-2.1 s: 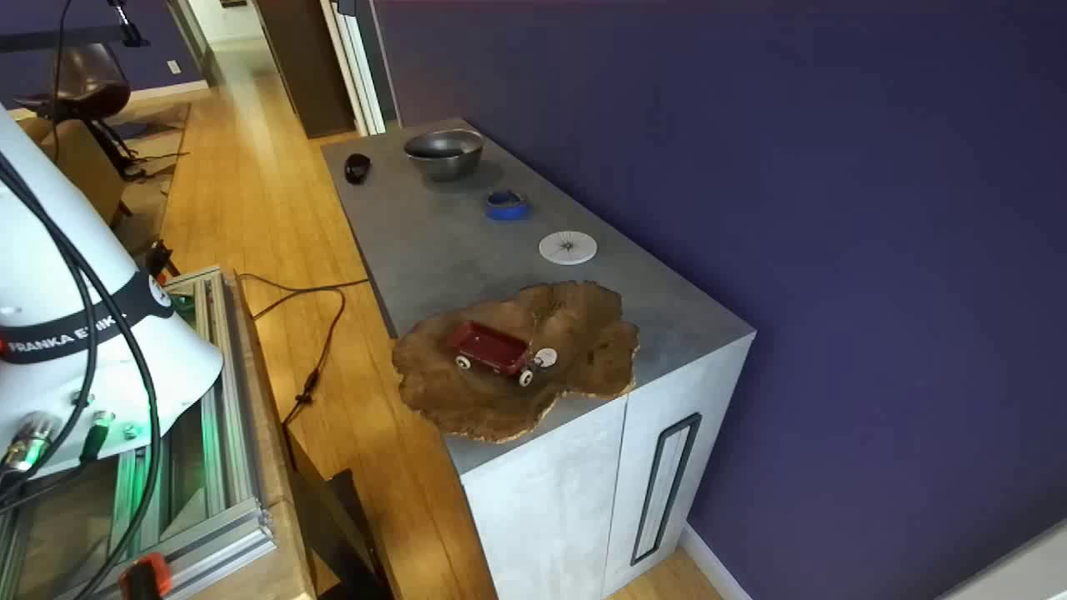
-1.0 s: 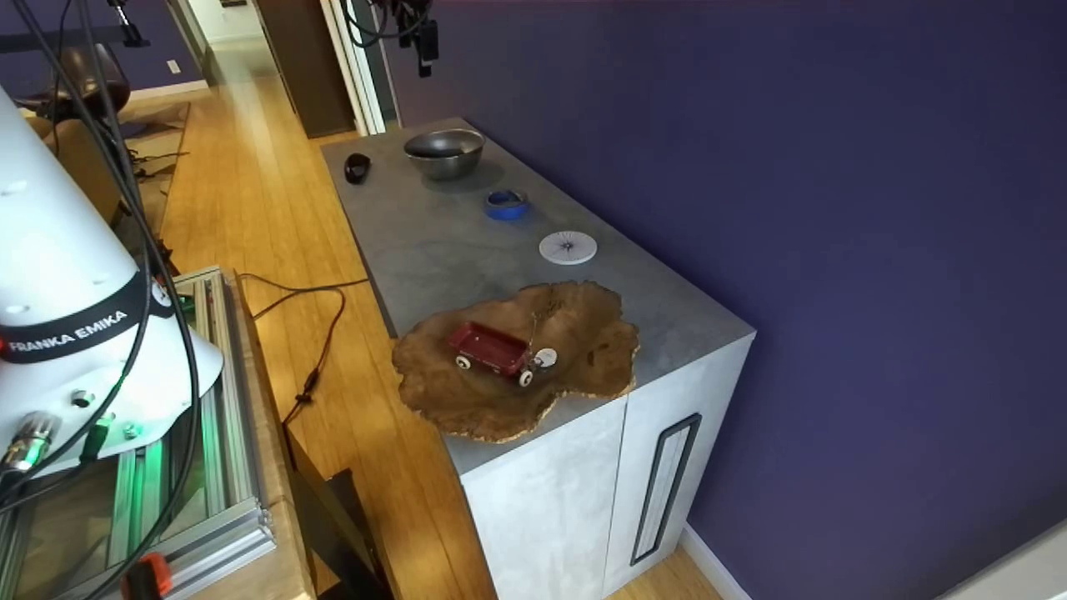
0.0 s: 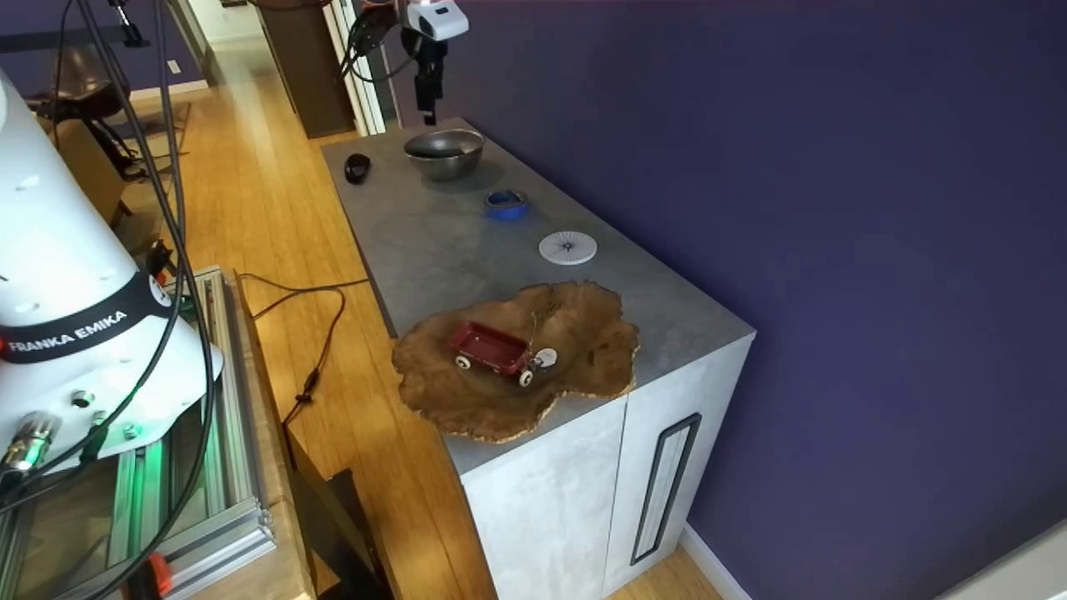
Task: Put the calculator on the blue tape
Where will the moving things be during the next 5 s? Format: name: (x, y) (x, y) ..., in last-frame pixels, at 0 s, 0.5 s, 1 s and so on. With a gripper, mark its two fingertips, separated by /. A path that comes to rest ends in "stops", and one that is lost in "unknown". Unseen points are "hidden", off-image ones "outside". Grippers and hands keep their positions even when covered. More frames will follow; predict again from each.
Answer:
dark calculator: (440, 153) (440, 153) (440, 153) (440, 153) (440, 153) (440, 153) (440, 152) (441, 151) (444, 147) (449, 142) (437, 124)
gripper: (431, 125)/(437, 100) (420, 131)/(429, 107) (412, 139)/(416, 111) (420, 150)/(426, 121) (428, 161)/(436, 134) (428, 151)/(435, 122) (429, 146)/(435, 118) (434, 156)/(442, 129) (436, 157)/(442, 139) (447, 144)/(449, 138) (435, 128)/(436, 122)

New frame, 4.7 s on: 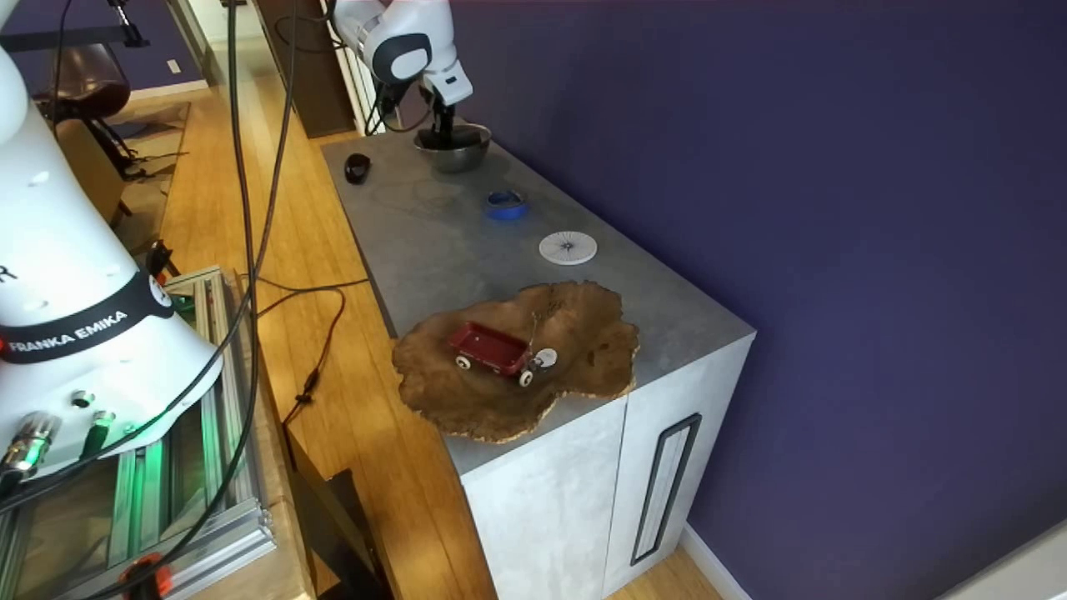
dark calculator: (450, 140) (430, 116) (409, 92) (404, 65) (413, 75) (427, 110) hidden hidden (490, 172) (490, 175) (497, 181)
gripper: (447, 143)/(449, 137) (420, 113)/(419, 107) (406, 89)/(404, 82) (403, 66)/(399, 59) (409, 77)/(405, 68) (419, 107)/(415, 97) (461, 159)/(459, 150) (471, 170)/(468, 161) (493, 176)/(489, 167) (491, 181)/(489, 171) (503, 189)/(501, 180)

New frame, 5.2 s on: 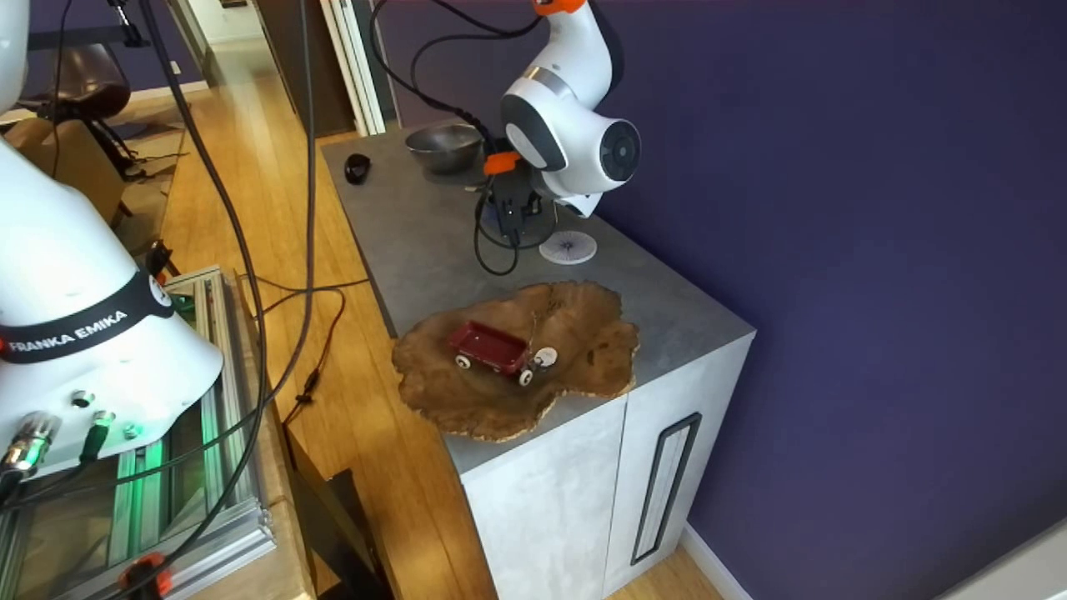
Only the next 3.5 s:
dark calculator: (502, 183) (500, 186) (501, 187) (503, 188) (504, 190) (506, 196) (511, 203) (514, 203)
gripper: (506, 192)/(504, 183) (501, 196)/(500, 187) (504, 195)/(503, 186) (504, 195)/(503, 187) (504, 197)/(502, 188) (514, 210)/(509, 182) (535, 214)/(524, 173) (530, 222)/(518, 183)

